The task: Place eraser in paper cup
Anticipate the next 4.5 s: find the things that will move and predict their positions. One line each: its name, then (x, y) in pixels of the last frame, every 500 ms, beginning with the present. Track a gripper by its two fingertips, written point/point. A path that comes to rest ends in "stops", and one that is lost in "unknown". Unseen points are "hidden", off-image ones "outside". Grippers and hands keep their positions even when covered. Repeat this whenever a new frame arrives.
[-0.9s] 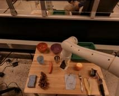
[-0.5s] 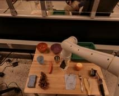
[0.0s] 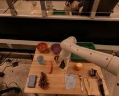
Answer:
robot's right gripper: (62, 63)/(60, 62) (63, 63)/(61, 62) (63, 63)/(61, 62) (63, 63)/(61, 62) (62, 63)/(61, 62) (65, 65)/(58, 61) (67, 66)/(56, 59) stops

